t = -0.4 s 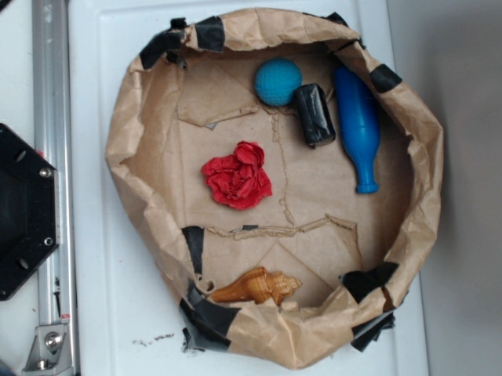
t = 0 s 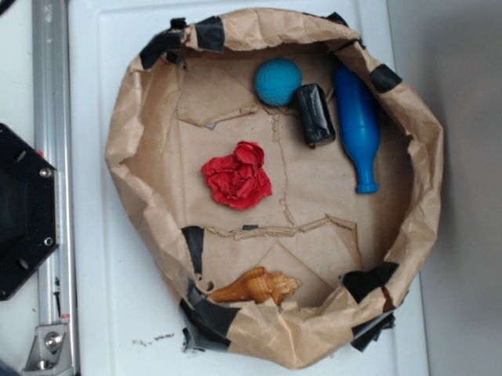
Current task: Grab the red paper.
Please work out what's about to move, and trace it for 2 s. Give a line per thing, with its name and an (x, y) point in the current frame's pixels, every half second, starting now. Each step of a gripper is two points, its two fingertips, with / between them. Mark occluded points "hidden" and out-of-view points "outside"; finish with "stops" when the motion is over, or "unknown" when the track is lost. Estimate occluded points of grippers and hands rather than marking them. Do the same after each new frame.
crumpled red paper: (238, 176) (238, 176) (240, 180) (249, 187) (260, 183)
black robot gripper: outside (150, 146)/(229, 152) (222, 143)/(294, 155) (225, 176)/(282, 190) (239, 172)/(281, 183)

